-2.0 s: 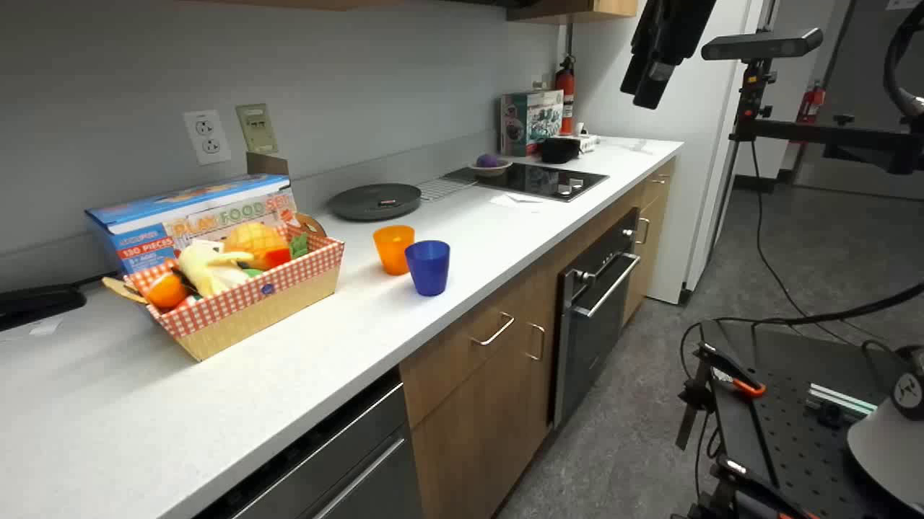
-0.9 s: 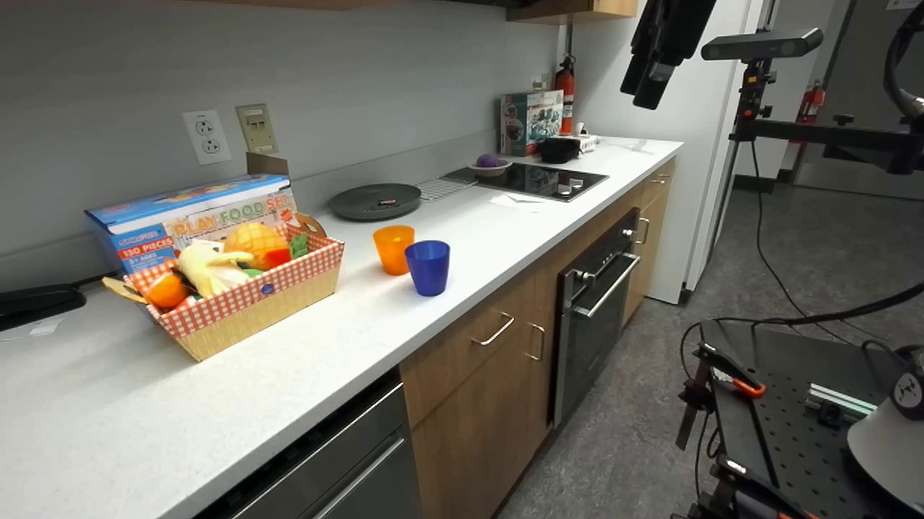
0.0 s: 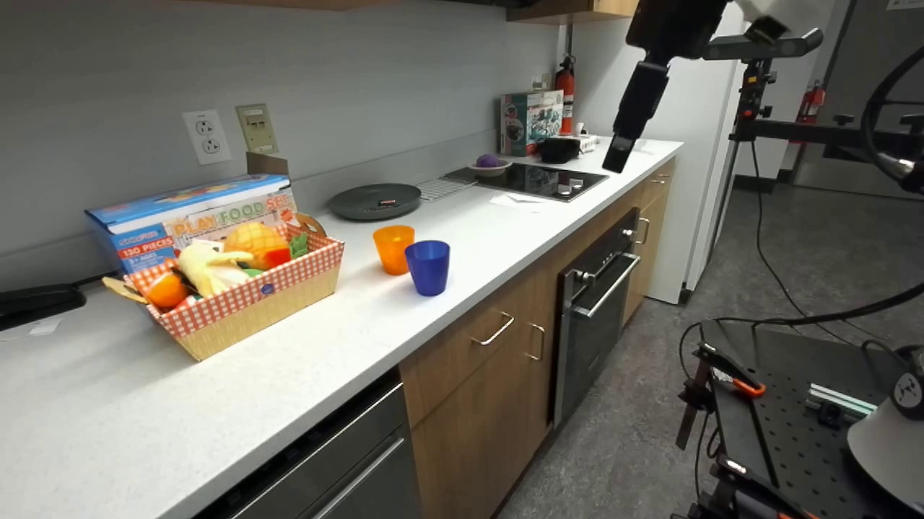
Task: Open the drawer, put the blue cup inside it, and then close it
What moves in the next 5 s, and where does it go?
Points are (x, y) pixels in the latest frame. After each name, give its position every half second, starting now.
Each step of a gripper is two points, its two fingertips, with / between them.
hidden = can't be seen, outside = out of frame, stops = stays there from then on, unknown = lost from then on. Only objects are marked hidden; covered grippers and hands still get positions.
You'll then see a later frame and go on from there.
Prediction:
gripper: (621, 150)/(611, 167) (605, 212)/(583, 234) (595, 246)/(569, 268) (594, 246)/(567, 268) (594, 259)/(559, 276) (593, 278)/(554, 291) (593, 277)/(554, 291) (601, 295)/(558, 304) (596, 307)/(553, 309) (564, 302)/(523, 299) (535, 330)/(493, 326)

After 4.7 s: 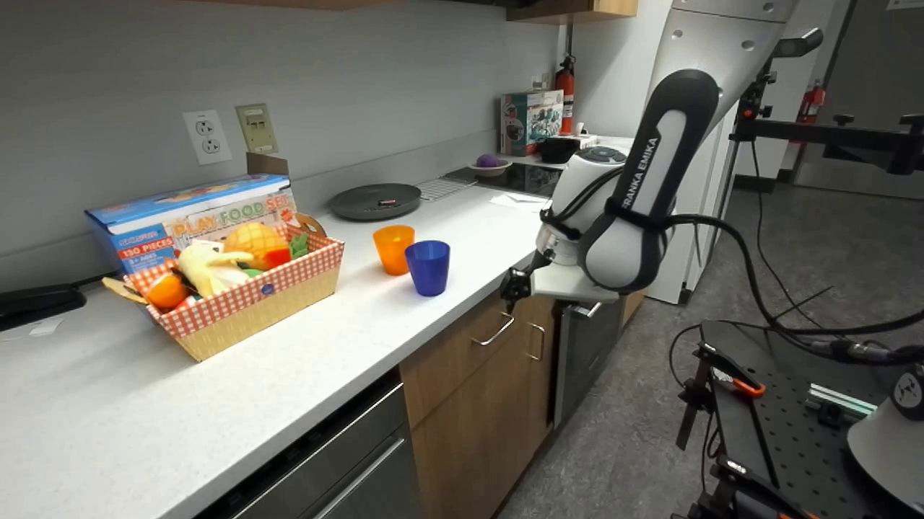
gripper: (552, 313)/(511, 309) (520, 346)/(477, 343) (519, 347)/(477, 347) (519, 347)/(478, 347) (524, 334)/(482, 333) (537, 332)/(495, 330) (552, 325)/(511, 322) (546, 321)/(506, 316) (541, 331)/(501, 325) (542, 333)/(501, 327) (566, 344)/(524, 337)

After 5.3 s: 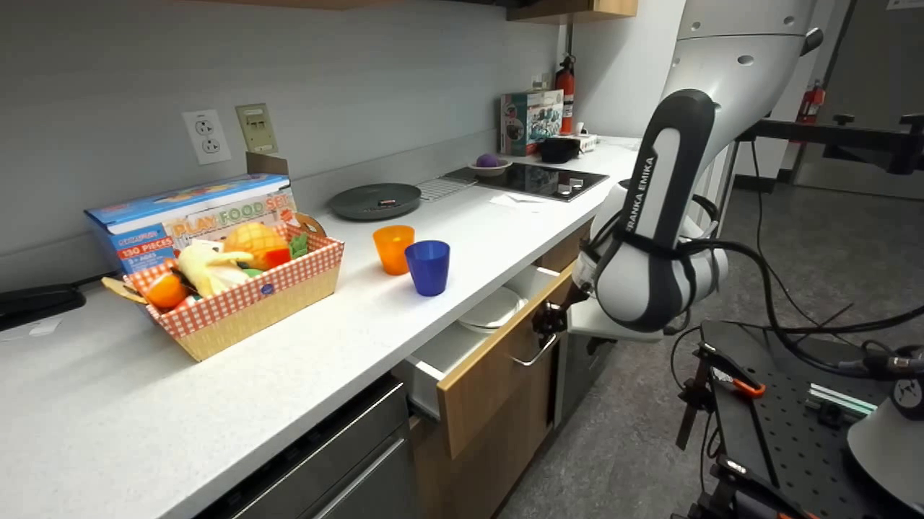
gripper: (585, 350)/(541, 344) (606, 351)/(561, 352) (599, 335)/(561, 351) (597, 320)/(567, 344) (598, 317)/(575, 345) (599, 315)/(577, 343) (597, 313)/(577, 341) (589, 300)/(569, 329) (572, 283)/(553, 311) (541, 265)/(518, 290) (539, 263)/(514, 286)

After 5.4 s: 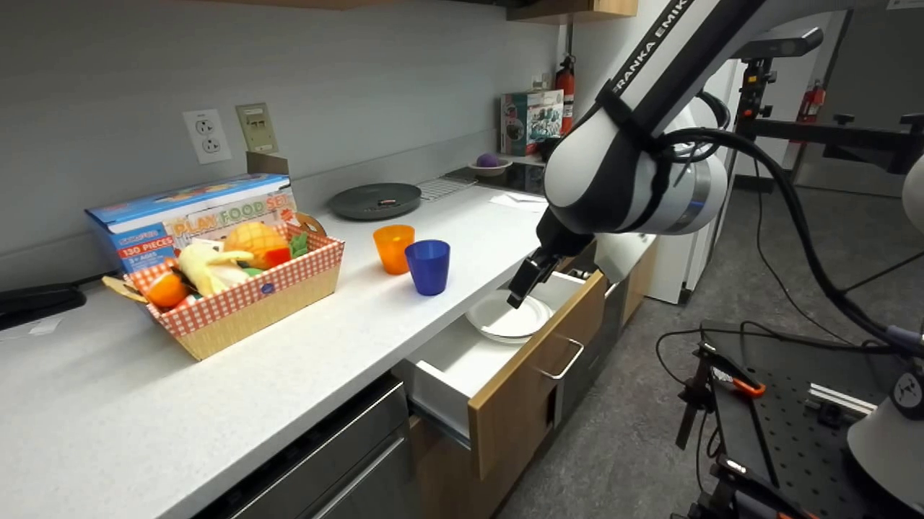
wooden drawer with white interior: (501, 360) (501, 360) (501, 360) (501, 360) (508, 366) (524, 376) (531, 379) stops
gripper: (539, 279)/(514, 303) (532, 297)/(505, 321) (523, 313)/(494, 335) (524, 339)/(495, 362) (545, 349)/(520, 376) (582, 362)/(563, 395) (579, 332)/(562, 366) (543, 300)/(539, 337) (515, 266)/(518, 304) (513, 262)/(515, 298) (491, 234)/(497, 272)

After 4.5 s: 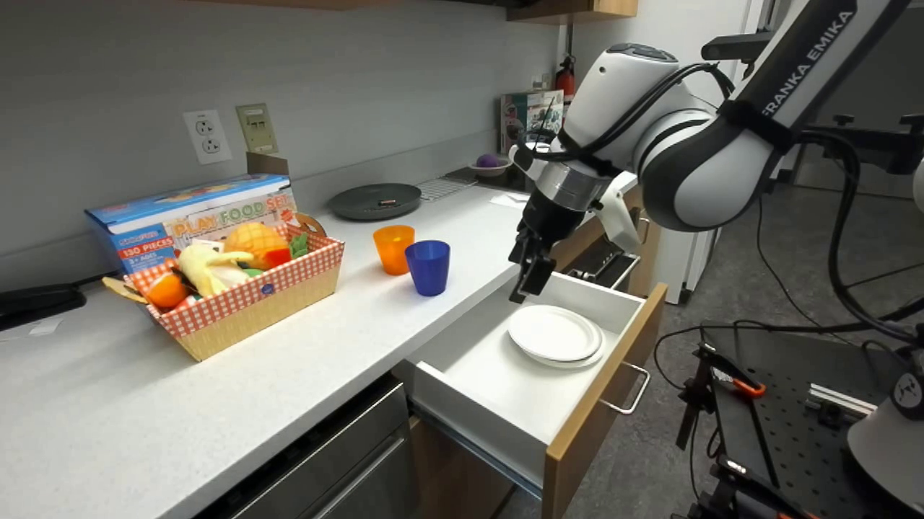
gripper: (512, 262)/(515, 298) (489, 232)/(495, 270) (472, 224)/(492, 265) (456, 220)/(485, 260) (445, 218)/(475, 257) (442, 219)/(472, 257) (444, 224)/(475, 261) (443, 236)/(474, 273) stops

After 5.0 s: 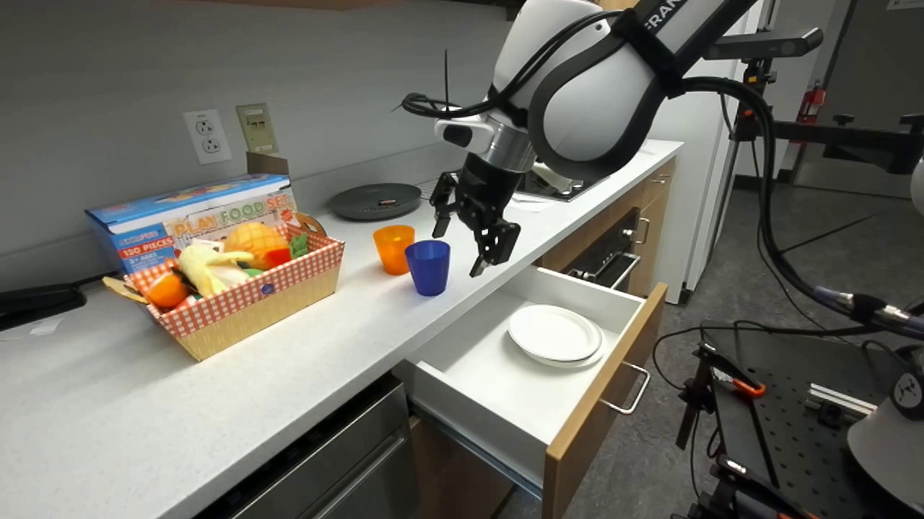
blue plastic cup: (427, 268) (427, 268) (427, 268) (427, 268) (427, 268) (427, 268) (427, 268) (419, 270) (409, 274) (434, 273) (490, 291)
gripper: (439, 236)/(473, 272) (444, 211)/(490, 239) (453, 208)/(508, 226) (454, 216)/(511, 229) (461, 226)/(513, 230) (436, 236)/(486, 236) (425, 249)/(471, 247) (423, 261)/(444, 260) (428, 264)/(430, 264) (451, 259)/(454, 258) (513, 271)/(516, 270)

